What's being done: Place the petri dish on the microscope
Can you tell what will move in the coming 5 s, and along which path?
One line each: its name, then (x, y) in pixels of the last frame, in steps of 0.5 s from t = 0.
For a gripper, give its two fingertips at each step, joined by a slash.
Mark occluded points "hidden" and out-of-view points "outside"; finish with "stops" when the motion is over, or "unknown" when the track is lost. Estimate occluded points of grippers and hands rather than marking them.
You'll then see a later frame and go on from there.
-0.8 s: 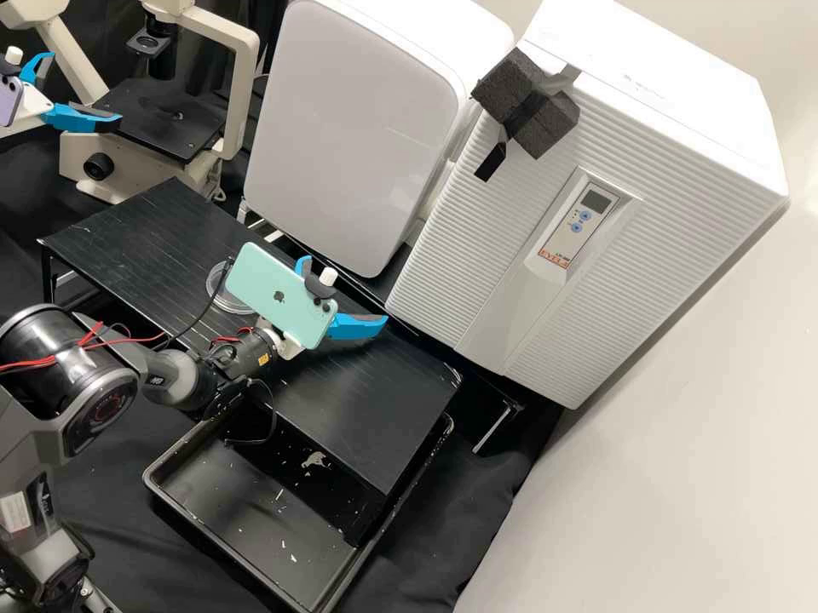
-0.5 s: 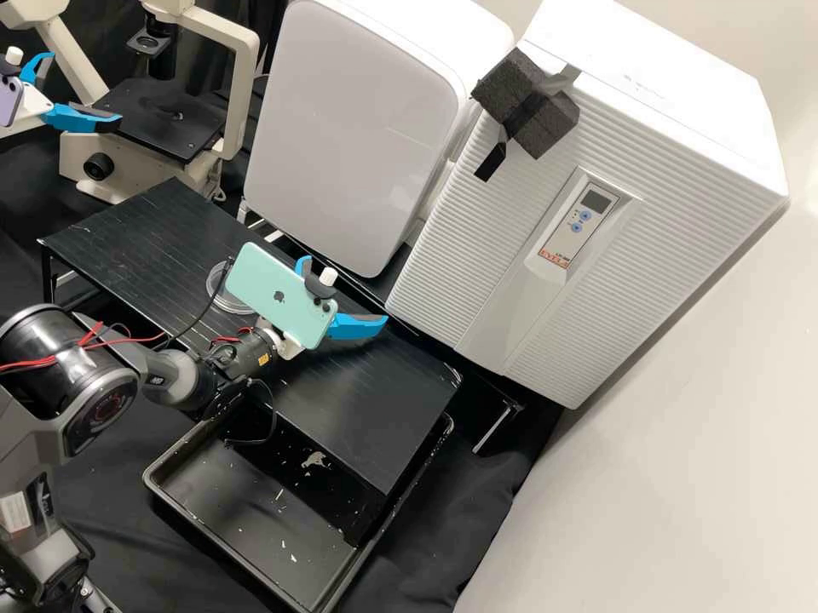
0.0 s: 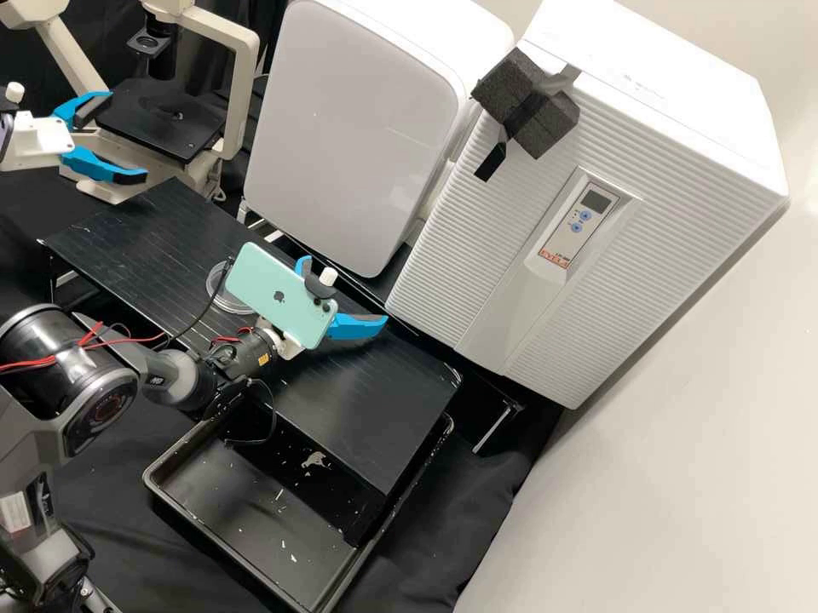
left gripper: (146, 176)/(112, 95) (178, 248)/(190, 158) (192, 287)/(215, 207) (208, 313)/(237, 239) (223, 317)/(249, 245) (230, 318)/(254, 247) (233, 319)/(255, 247) (236, 317)/(256, 250) (241, 314)/(257, 254) (243, 310)/(257, 255) (236, 301)/(249, 247)

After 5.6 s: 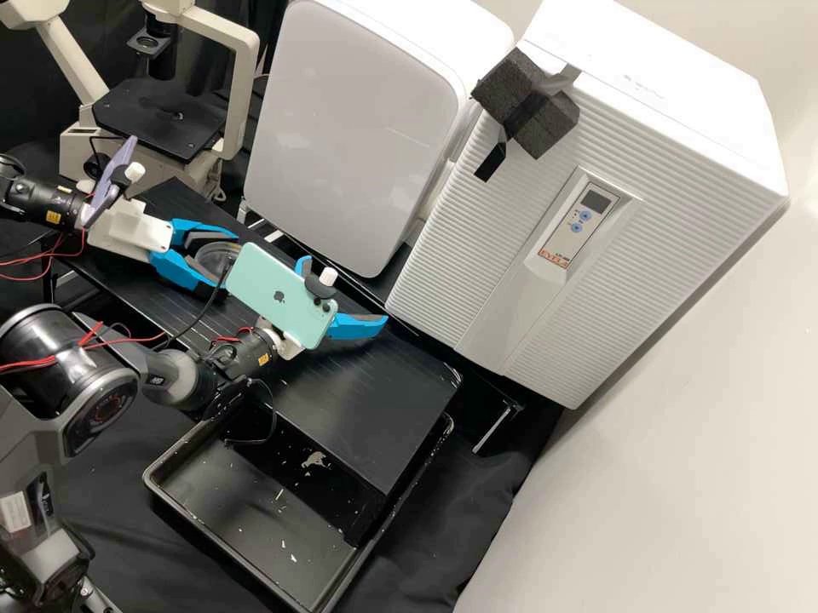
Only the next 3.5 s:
clear petri dish: (221, 263) (181, 187) (149, 124) (151, 112) (154, 101) stops
left gripper: (229, 290)/(240, 238) (195, 209)/(185, 162) (168, 142)/(141, 99) (174, 130)/(141, 88) (179, 119)/(143, 79) (185, 116)/(145, 77) (182, 122)/(136, 75) (164, 125)/(107, 69)

